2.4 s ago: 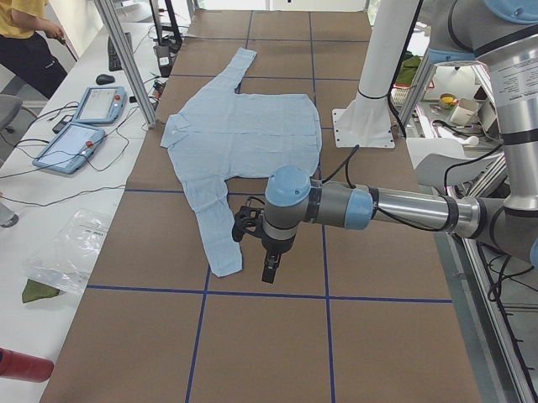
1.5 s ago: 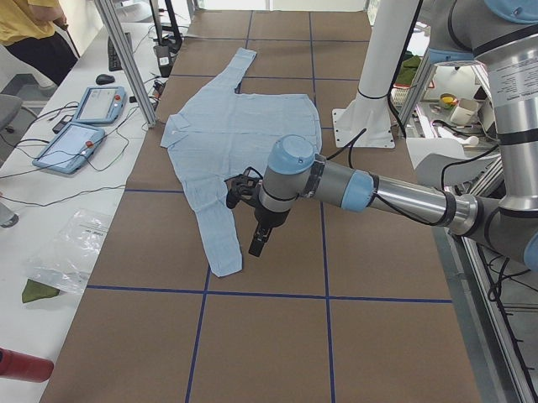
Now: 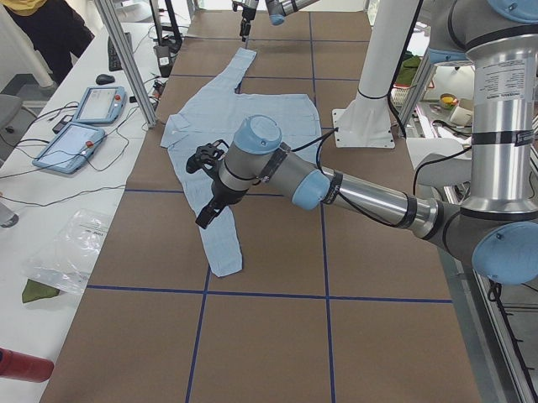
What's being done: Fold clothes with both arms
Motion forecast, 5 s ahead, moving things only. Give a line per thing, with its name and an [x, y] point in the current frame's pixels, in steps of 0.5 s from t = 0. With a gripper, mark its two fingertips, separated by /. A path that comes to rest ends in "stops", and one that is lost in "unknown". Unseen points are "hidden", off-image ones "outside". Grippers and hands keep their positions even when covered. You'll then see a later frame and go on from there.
robot's right gripper: [243, 42]/[241, 37] [244, 49]/[242, 44] [244, 51]/[243, 46] [244, 52]/[243, 48] [242, 49]/[242, 49] [236, 43]/[236, 43] [230, 46]/[230, 46] [221, 70]/[221, 70] [217, 85]/[217, 85] [223, 101]/[223, 101] [223, 114]/[223, 114]

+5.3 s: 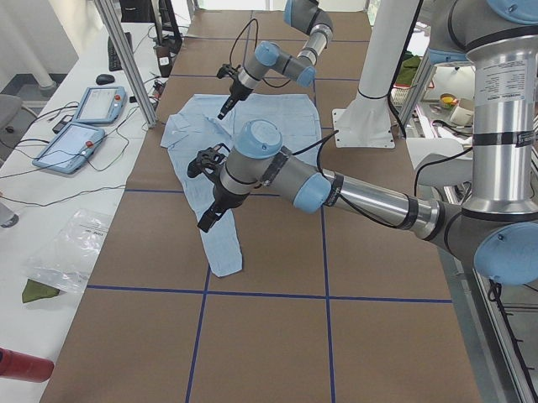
robot's left gripper: [205, 229]/[225, 208] [203, 228]/[223, 207] [199, 232]/[220, 213] [209, 256]/[225, 234] [218, 261]/[231, 240] [226, 266]/[238, 246] [229, 269]/[241, 250] [236, 271]/[245, 258] stops
robot's right gripper: [220, 119]/[221, 118] [218, 119]/[224, 112] [223, 92]/[228, 83] [236, 54]/[237, 45] [246, 33]/[244, 26] [251, 29]/[248, 23] stops

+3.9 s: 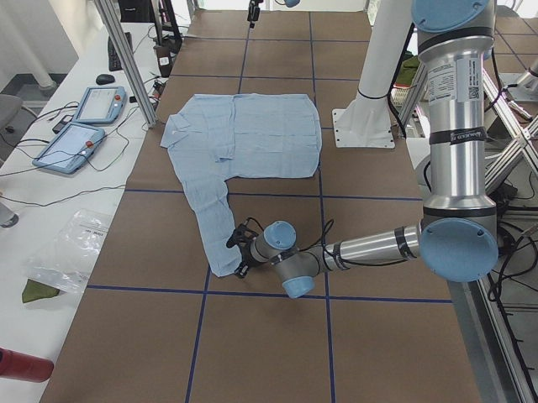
light blue long-sleeved shirt: [234, 150] [234, 150] [234, 150] [234, 150] [235, 148] [236, 144] [238, 142] [241, 138] stops
robot's left gripper: [237, 272]/[246, 259] [237, 271]/[245, 259] [237, 270]/[244, 259] [239, 265]/[241, 263] [238, 253]/[238, 253] [227, 210]/[228, 210] [214, 144]/[214, 144] [227, 95]/[227, 95] [235, 92]/[235, 92] [238, 96]/[240, 89] [238, 103]/[244, 88]

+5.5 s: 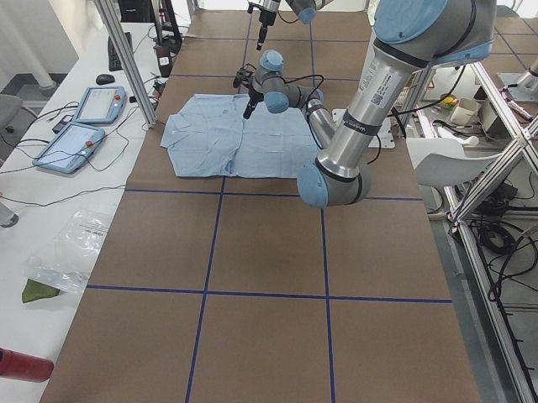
robot's left gripper: [246, 118]/[254, 104] [268, 141]/[274, 125] [296, 161]/[297, 144] [305, 171]/[304, 159] [306, 177]/[305, 166] [308, 179]/[307, 169] [310, 178]/[310, 172] [310, 171]/[310, 171] stops
robot's right gripper: [259, 52]/[259, 47] [285, 72]/[285, 66] [295, 77]/[296, 70] [295, 77]/[296, 70] [297, 78]/[297, 71] [297, 79]/[298, 71] [297, 79]/[298, 72] [300, 82]/[301, 74] [303, 93]/[304, 87] [305, 97]/[306, 93] [306, 99]/[307, 95]

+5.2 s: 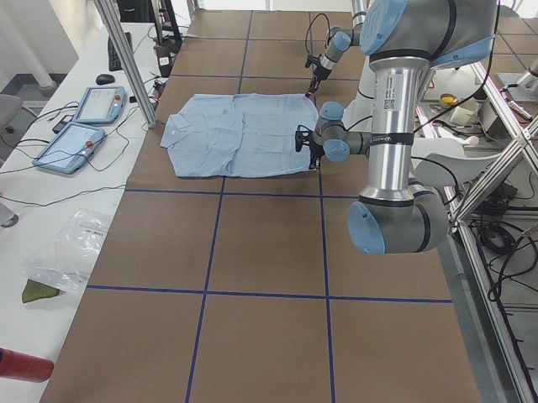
light blue long-sleeved shirt: [242, 136] [241, 134] [256, 132] [270, 131] [267, 136] [257, 140] stops
robot's left gripper: [310, 169]/[310, 169] [311, 161]/[311, 161] [327, 124]/[327, 124] [343, 100]/[343, 100] [311, 121]/[311, 120] [272, 132]/[272, 132] [251, 145]/[251, 145] [236, 164]/[236, 164] [228, 172]/[228, 172] [230, 172]/[233, 165] [244, 168]/[250, 151]
robot's right gripper: [306, 98]/[306, 97] [306, 95]/[306, 95] [312, 75]/[312, 75] [322, 55]/[322, 55] [301, 66]/[301, 66] [267, 71]/[267, 71] [242, 79]/[242, 79] [233, 92]/[233, 92] [230, 92]/[230, 92] [228, 93]/[230, 89] [232, 92]/[236, 84]

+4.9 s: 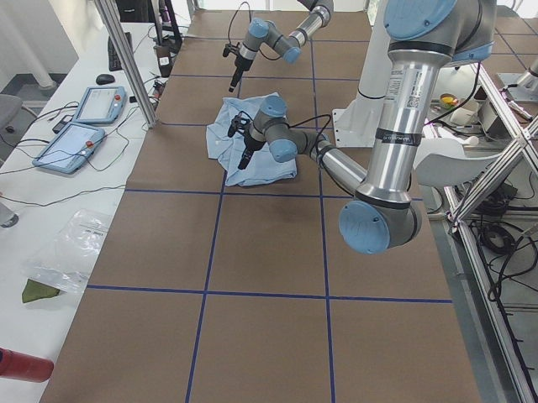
light blue long-sleeved shirt: [253, 141] [253, 141] [253, 141] [252, 143] [251, 145] [246, 147] [233, 151] [223, 154] [214, 157] stops
robot's left gripper: [240, 168]/[247, 152] [260, 171]/[266, 154] [280, 175]/[283, 159] [288, 176]/[290, 165] [290, 171]/[290, 171] [265, 182]/[265, 181] [207, 178]/[207, 178] [167, 170]/[167, 170] [160, 178]/[167, 169] [167, 185]/[178, 169] [169, 184]/[180, 167]
robot's right gripper: [231, 92]/[234, 85] [235, 93]/[238, 85] [236, 93]/[239, 85] [236, 93]/[239, 85] [237, 94]/[240, 86] [238, 95]/[240, 87] [239, 95]/[241, 88] [242, 95]/[244, 87] [242, 101]/[246, 94] [233, 117]/[241, 109] [223, 126]/[230, 119]

